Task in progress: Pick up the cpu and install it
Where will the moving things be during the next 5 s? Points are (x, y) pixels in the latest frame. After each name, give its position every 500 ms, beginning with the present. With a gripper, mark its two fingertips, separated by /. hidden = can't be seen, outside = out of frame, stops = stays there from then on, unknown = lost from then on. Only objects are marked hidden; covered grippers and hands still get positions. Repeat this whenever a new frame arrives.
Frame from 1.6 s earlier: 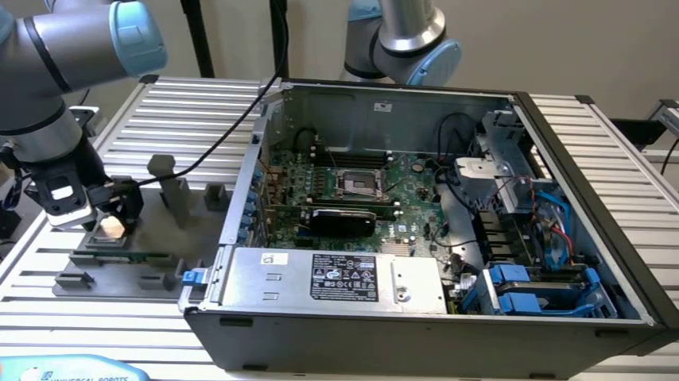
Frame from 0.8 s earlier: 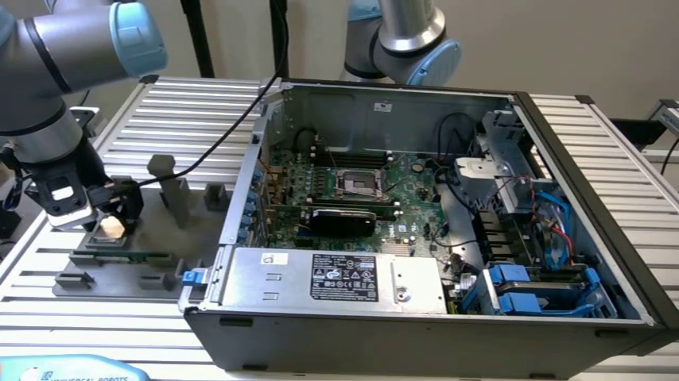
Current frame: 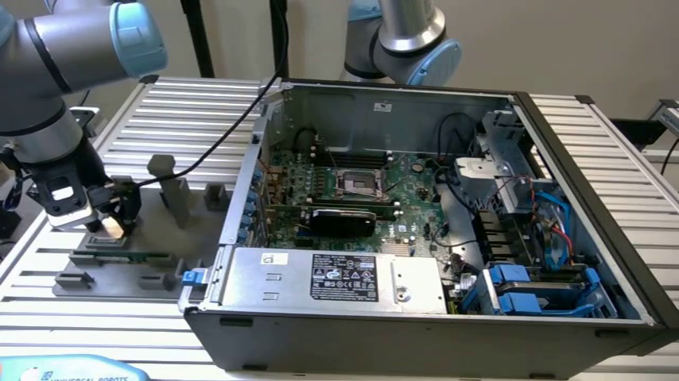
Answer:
square silver CPU: (110, 229) (110, 229) (110, 229) (110, 229) (110, 229) (110, 229) (109, 228) (107, 226) (103, 219) (97, 210) (91, 199)
gripper: (130, 230)/(99, 229) (130, 230)/(99, 229) (133, 230)/(96, 229) (133, 230)/(96, 229) (131, 230)/(98, 229) (130, 231)/(100, 230) (129, 230)/(100, 229) (126, 226)/(97, 225) (122, 220)/(92, 219) (117, 210)/(85, 209) (113, 200)/(80, 199)

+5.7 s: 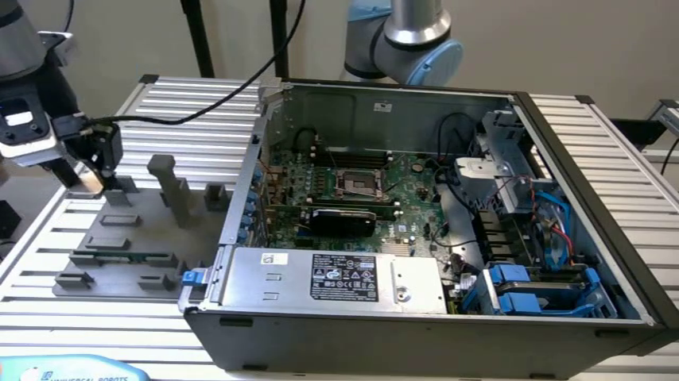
square silver CPU: (86, 185) (91, 173) (96, 161) (103, 148) (115, 137) (131, 131) (151, 128) (173, 128) (192, 128) (211, 128) (231, 127)
gripper: (111, 185)/(77, 184) (113, 174)/(78, 172) (120, 161)/(84, 160) (130, 148)/(92, 146) (142, 135)/(103, 134) (159, 129)/(119, 127) (178, 129)/(138, 127) (197, 129)/(158, 127) (217, 129)/(178, 127) (236, 130)/(197, 128) (255, 130)/(217, 128)

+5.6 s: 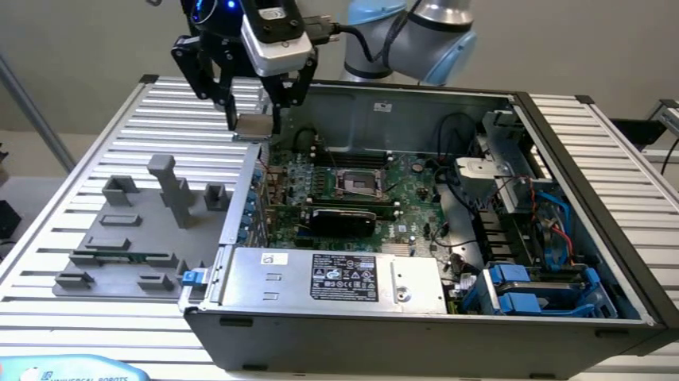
square silver CPU: (254, 127) (272, 128) (290, 129) (308, 131) (326, 132) (336, 132) (342, 130) (346, 128) (350, 126) (354, 126) (363, 127)
gripper: (279, 130)/(240, 128) (298, 131)/(260, 129) (316, 133)/(279, 130) (334, 134)/(298, 132) (349, 135)/(314, 133) (355, 134)/(321, 132) (359, 132)/(326, 130) (362, 130)/(330, 128) (365, 129)/(335, 127) (369, 128)/(340, 126) (380, 128)/(351, 127)

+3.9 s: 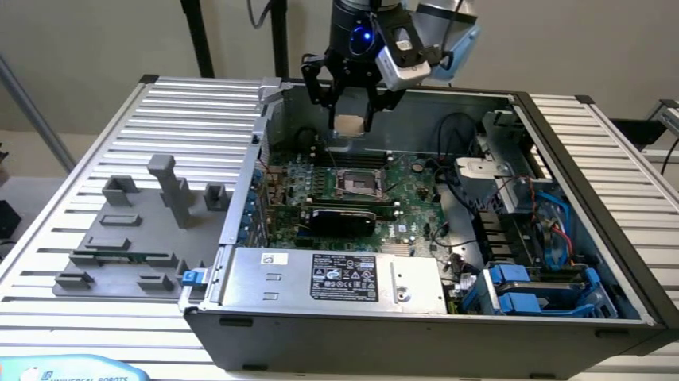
square silver CPU: (349, 126) (353, 126) (361, 126) (369, 129) (368, 137) (368, 141) stops
gripper: (365, 129)/(334, 127) (368, 128)/(338, 126) (377, 128)/(348, 126) (386, 133)/(357, 132) (383, 142)/(355, 142) (383, 142)/(355, 142) (383, 142)/(355, 142) (382, 143)/(354, 142) (382, 145)/(354, 142) stops

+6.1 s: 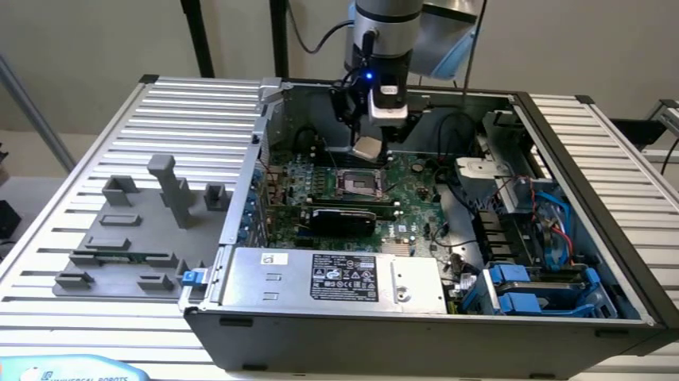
square silver CPU: (367, 149) (367, 151) (367, 153) (367, 154) (367, 156) (367, 157) (367, 159) (367, 160) stops
gripper: (382, 154)/(357, 145) (382, 157)/(358, 146) (382, 159)/(359, 147) (381, 161)/(360, 148) (381, 163)/(361, 149) (380, 166)/(363, 150) (379, 168)/(364, 152) (378, 170)/(365, 153) (377, 172)/(366, 155) stops

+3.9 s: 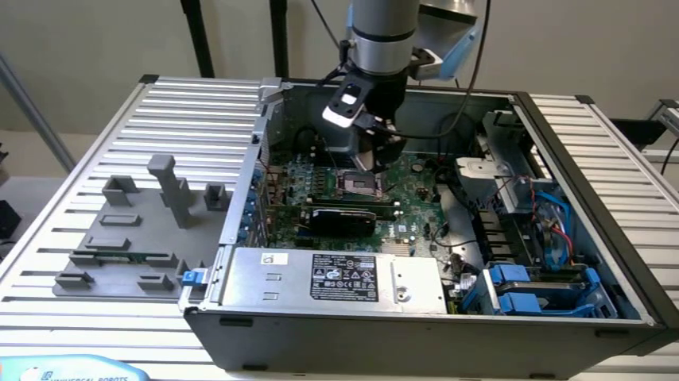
square silver CPU: (367, 161) (368, 162) (369, 164) (369, 165) (367, 166) (365, 167) (363, 168) (361, 171) (361, 174) stops
gripper: (378, 172)/(366, 154) (376, 174)/(367, 156) (375, 175)/(368, 157) (374, 177)/(369, 158) (373, 178)/(370, 160) (370, 180)/(367, 161) (365, 181)/(363, 163) (363, 184)/(362, 165) (362, 187)/(361, 168) stops

